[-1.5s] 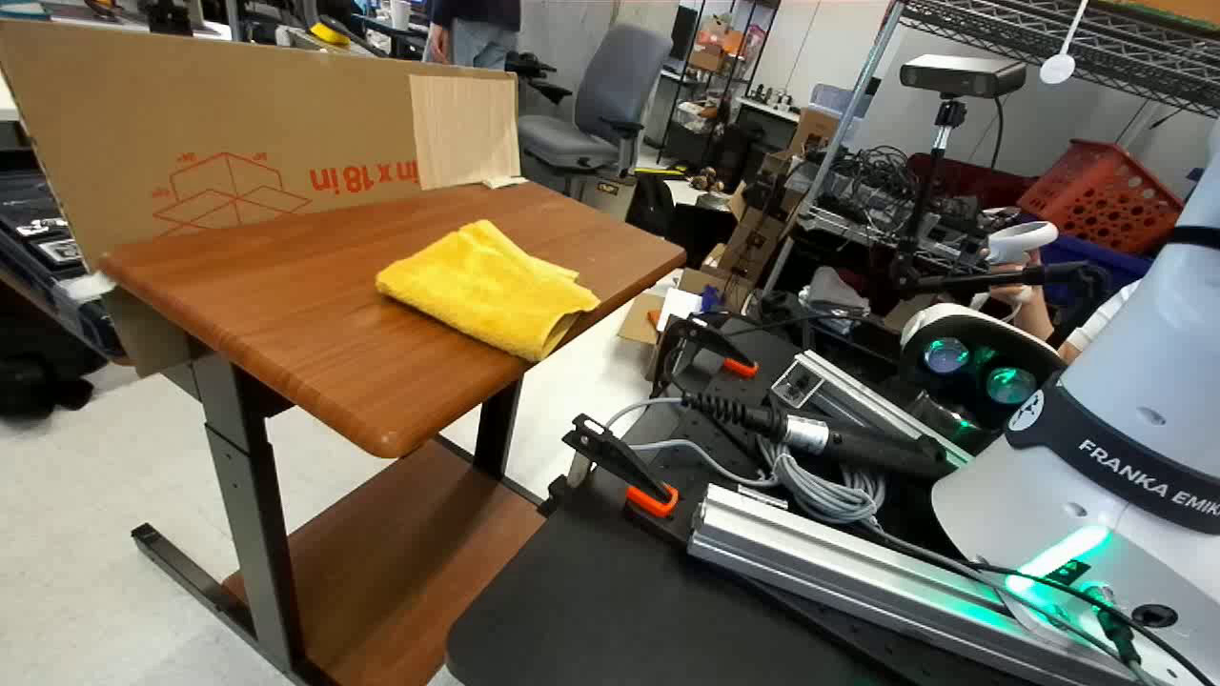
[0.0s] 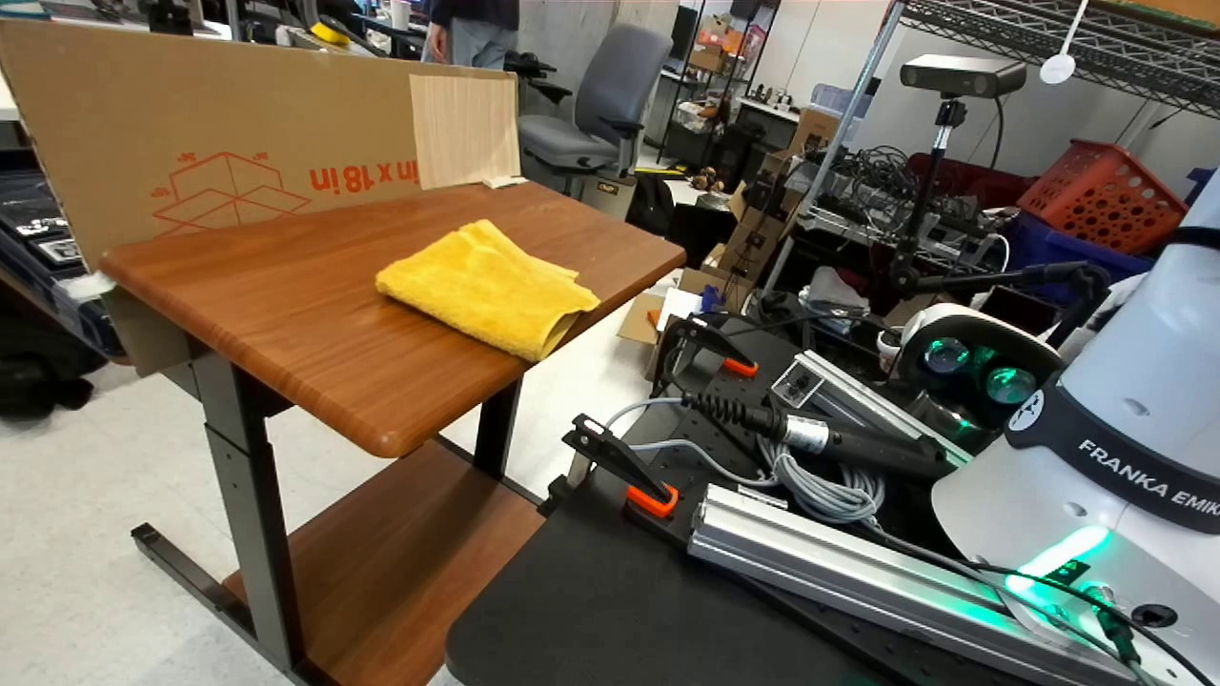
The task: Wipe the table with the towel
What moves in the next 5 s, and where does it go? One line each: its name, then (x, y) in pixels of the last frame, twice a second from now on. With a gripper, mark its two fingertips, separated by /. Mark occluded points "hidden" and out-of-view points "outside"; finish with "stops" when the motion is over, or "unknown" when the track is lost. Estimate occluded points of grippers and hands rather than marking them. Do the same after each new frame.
yellow towel: (486, 288) (486, 288) (486, 287) (485, 278) (485, 269) (527, 255) (618, 234) (601, 220) (522, 200) (448, 239) (394, 272)
gripper: (731, 28)/outside (699, 79)/(637, 34) (654, 142)/(578, 113) (596, 269)/(516, 264) (559, 307)/(484, 305) (593, 272)/(530, 264) (666, 269)/(614, 253) (649, 254)/(602, 236) (566, 227)/(519, 208) (492, 240)/(430, 221) (478, 312)/(391, 309)

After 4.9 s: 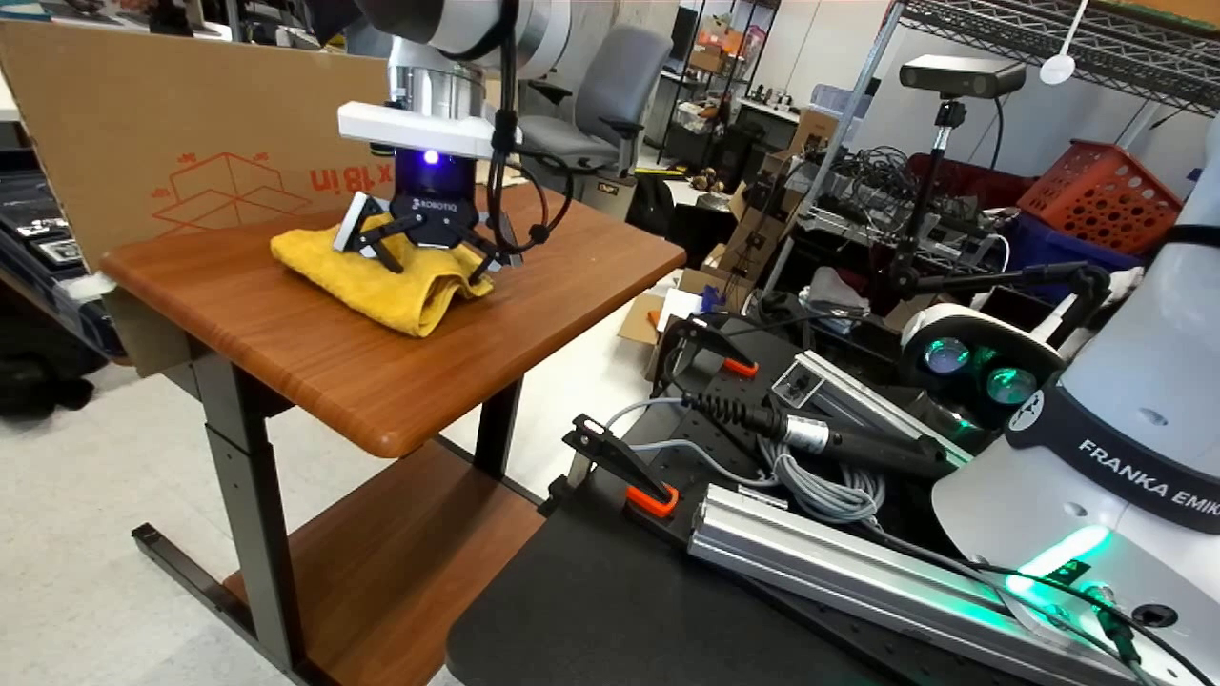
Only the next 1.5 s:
yellow towel: (383, 272) (466, 266) (549, 259) (616, 253)
gripper: (477, 305)/(392, 299) (523, 340)/(434, 352) (612, 289)/(547, 293) (676, 271)/(619, 268)

